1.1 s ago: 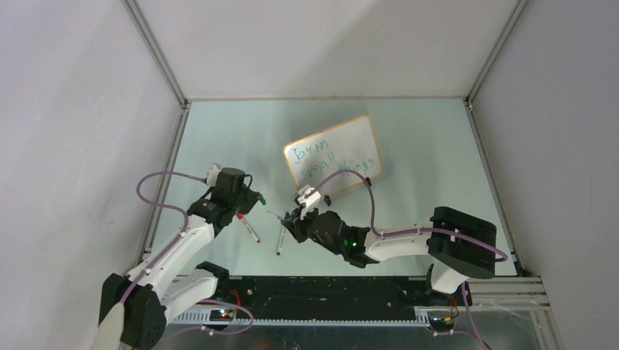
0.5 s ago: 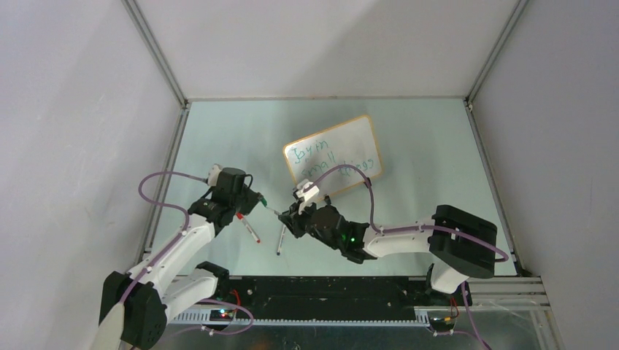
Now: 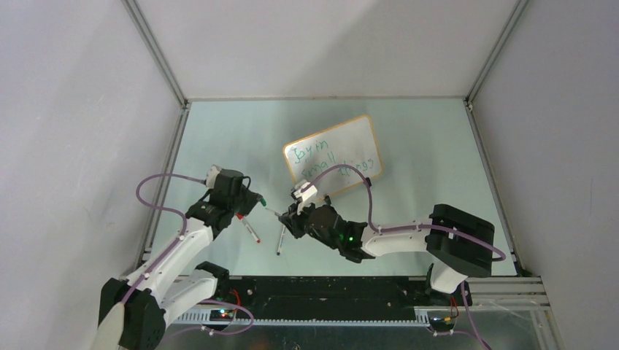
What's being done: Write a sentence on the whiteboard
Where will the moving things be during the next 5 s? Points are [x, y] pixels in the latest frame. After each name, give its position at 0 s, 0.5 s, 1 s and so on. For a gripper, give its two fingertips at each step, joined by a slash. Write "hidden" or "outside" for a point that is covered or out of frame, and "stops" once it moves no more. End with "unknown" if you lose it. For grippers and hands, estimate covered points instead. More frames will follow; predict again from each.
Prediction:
green marker: [281, 217] [281, 216] [281, 214] [281, 213] [280, 211] [279, 213] [284, 222] [289, 230] stops
green marker cap: [262, 201] [263, 201] [264, 201] [265, 199] [266, 197] [265, 199] hidden [279, 217] stops
robot's left gripper: [259, 197]/[259, 197] [260, 197]/[260, 197] [260, 196]/[260, 196] [261, 195]/[261, 195] [266, 195]/[266, 195] [264, 196]/[264, 196] [268, 210]/[268, 210] [258, 217]/[258, 217] [246, 206]/[247, 206] [219, 187]/[242, 175] [202, 182]/[229, 173]
robot's right gripper: [280, 216]/[282, 215] [281, 215]/[282, 214] [281, 213]/[282, 212] [280, 211]/[281, 210] [278, 207]/[280, 206] [274, 206]/[276, 205] [274, 215]/[278, 211] [278, 205]/[301, 188] [354, 176]/[380, 172] [420, 174]/[447, 179] [413, 175]/[438, 178]

